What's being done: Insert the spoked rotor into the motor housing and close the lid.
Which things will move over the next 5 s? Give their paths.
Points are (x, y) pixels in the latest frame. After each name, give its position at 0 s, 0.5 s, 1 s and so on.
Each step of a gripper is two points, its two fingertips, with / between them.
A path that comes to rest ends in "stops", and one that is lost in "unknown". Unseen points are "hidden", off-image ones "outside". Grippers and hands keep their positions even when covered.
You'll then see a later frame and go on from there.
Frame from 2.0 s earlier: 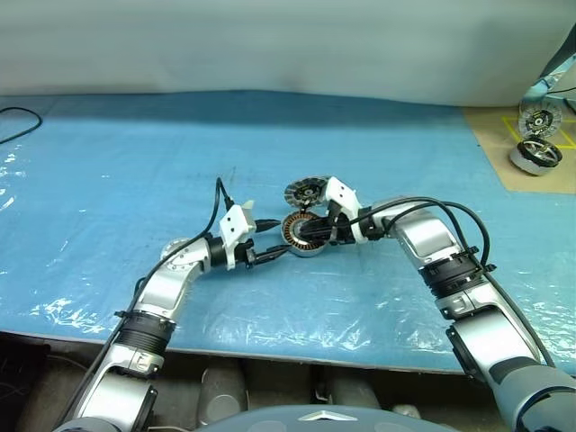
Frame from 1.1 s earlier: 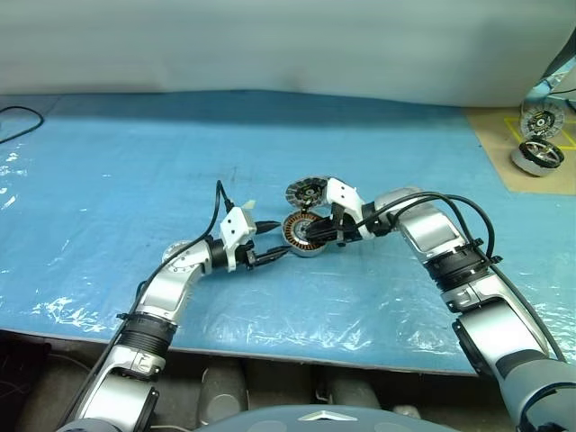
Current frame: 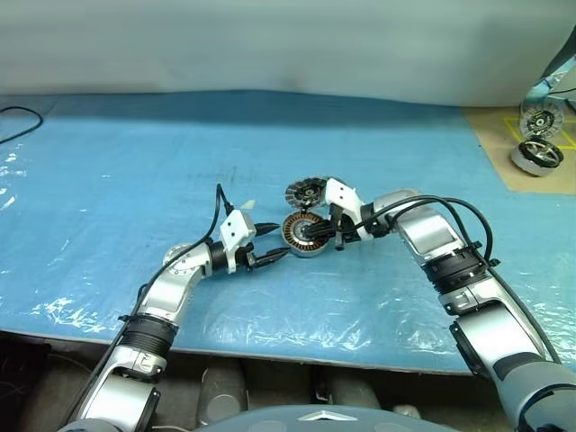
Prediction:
right gripper: (303, 235)/(304, 229) (304, 230)/(305, 226) (308, 231)/(307, 226) (308, 234)/(303, 224) (305, 238)/(293, 220) (306, 226)/(306, 220) (302, 232)/(303, 227) (297, 233)/(298, 228) (296, 235)/(297, 230) (299, 230)/(301, 225) (302, 230)/(305, 226)

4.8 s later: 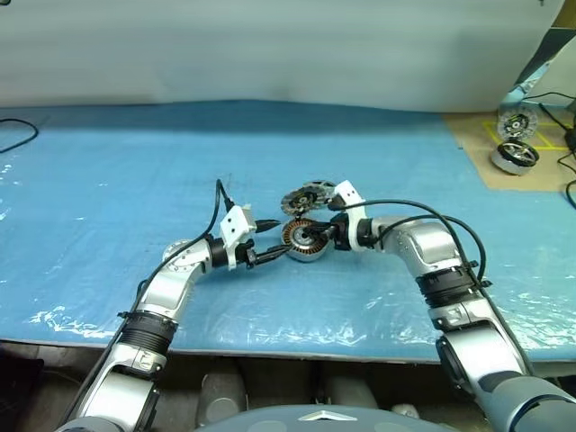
right gripper: (302, 232)/(305, 228) (302, 228)/(304, 223) (300, 229)/(303, 224) (295, 235)/(297, 229) (292, 236)/(294, 230) (290, 240)/(293, 235) (290, 233)/(292, 228) (291, 232)/(293, 227) (296, 236)/(298, 231) (301, 239)/(304, 234) (307, 240)/(310, 235)

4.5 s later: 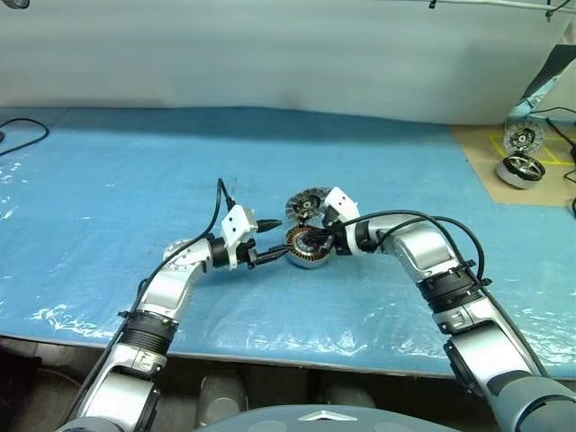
round circuit-board lid: (307, 205) (304, 206) (302, 208) (299, 208) (297, 206) (296, 204) (294, 204) stops
left gripper: (283, 222)/(292, 247) (282, 223)/(292, 247) (282, 224)/(292, 248) (282, 224)/(292, 248) (280, 224)/(290, 248) (279, 223)/(289, 248) (277, 225)/(287, 249) (274, 231)/(284, 255) (271, 236)/(281, 260) (269, 238)/(279, 262) (271, 233)/(280, 258)
right gripper: (301, 239)/(304, 234) (307, 240)/(310, 235) (313, 241)/(316, 236) (317, 239)/(320, 234) (314, 242)/(315, 236) (312, 245)/(311, 238) (310, 246)/(308, 239) (307, 243)/(306, 236) (305, 240)/(303, 234) (303, 237)/(301, 231) (298, 234)/(295, 228)

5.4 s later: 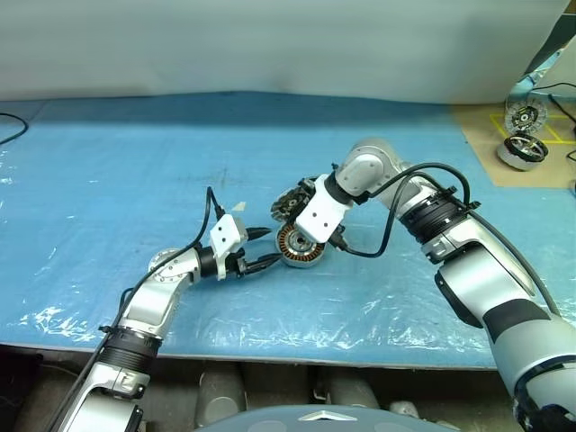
right gripper: (292, 229)/(288, 223) (294, 230)/(290, 224) (298, 233)/(296, 218) (304, 237)/(306, 204) (311, 241)/(317, 190) (308, 239)/(315, 186) (303, 237)/(309, 186) (301, 236)/(303, 193) (299, 234)/(298, 195) (297, 238)/(293, 200) (298, 238)/(293, 200)

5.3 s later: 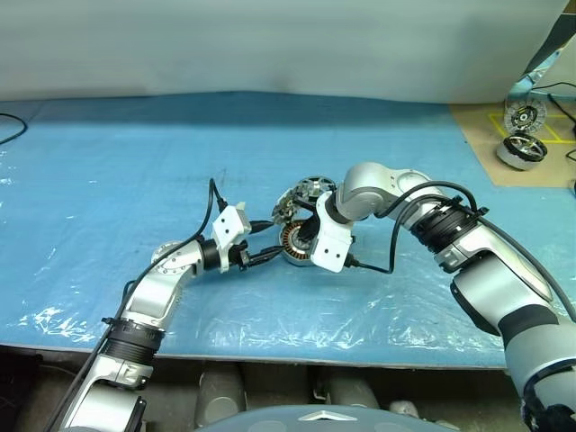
left gripper: (275, 223)/(285, 247) (273, 226)/(284, 250) (271, 228)/(282, 252) (275, 226)/(285, 250) (271, 222)/(282, 245) (264, 214)/(277, 236) (259, 217)/(273, 237) (257, 222)/(271, 242) (257, 226)/(271, 246) stops
right gripper: (298, 238)/(293, 200) (298, 238)/(293, 200) (297, 237)/(294, 200) (293, 232)/(296, 210) (300, 223)/(304, 211) (319, 213)/(320, 205) (339, 194)/(338, 187) (329, 197)/(325, 185) (320, 199)/(314, 184) (317, 204)/(312, 187) (323, 204)/(318, 187)

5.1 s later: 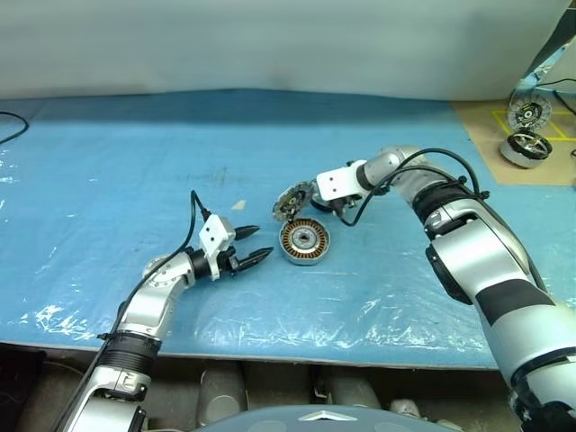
spoked rotor: (327, 195) (375, 207) (332, 221) (316, 231) (311, 234) (306, 239) (306, 239) (307, 239) (309, 240) (312, 240) (315, 240)
round circuit-board lid: (293, 201) (291, 201) (298, 201) (302, 203) (298, 202) (297, 202) (297, 202) (297, 202) (299, 202) (302, 203) (305, 203)
left gripper: (261, 228)/(275, 247) (267, 220)/(279, 241) (271, 226)/(281, 249) (273, 228)/(283, 252) (274, 227)/(284, 251) (273, 226)/(283, 250) (271, 224)/(282, 248) (265, 218)/(278, 240) (262, 190)/(276, 205) (267, 158)/(280, 163) (293, 177)/(300, 180)
right gripper: (324, 203)/(320, 187) (379, 219)/(376, 199) (337, 234)/(336, 210) (319, 244)/(319, 220) (317, 245)/(316, 214) (313, 243)/(314, 206) (303, 230)/(304, 217) (298, 230)/(300, 225) (308, 229)/(310, 224) (325, 226)/(327, 221) (346, 239)/(347, 235)

